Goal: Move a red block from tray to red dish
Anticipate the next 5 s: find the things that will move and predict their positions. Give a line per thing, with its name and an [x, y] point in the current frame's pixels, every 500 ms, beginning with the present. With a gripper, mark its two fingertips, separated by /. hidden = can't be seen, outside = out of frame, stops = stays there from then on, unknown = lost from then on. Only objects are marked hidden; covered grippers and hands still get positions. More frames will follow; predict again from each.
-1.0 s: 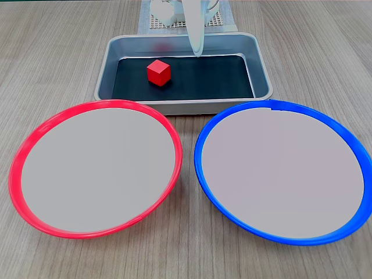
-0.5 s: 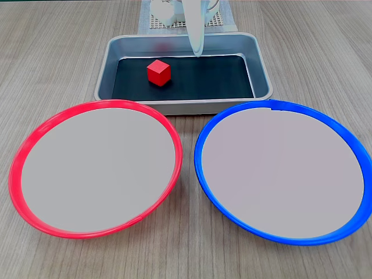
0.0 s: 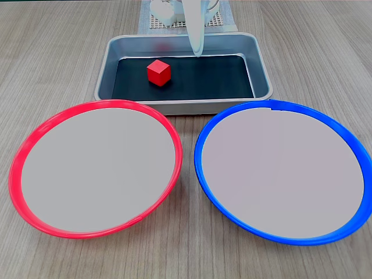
red block: [159, 73] [159, 73] [159, 73] [157, 72] [156, 72] [156, 69] [114, 76] [98, 126] [110, 174] [116, 185] [116, 185]
white robot gripper: [198, 56]/[197, 53] outside outside outside [144, 67]/[166, 76] [147, 64]/[167, 74] [108, 71]/[124, 86] [93, 122]/[102, 131] [97, 111]/[102, 112] [122, 75]/[124, 73] [161, 63]/[161, 60]

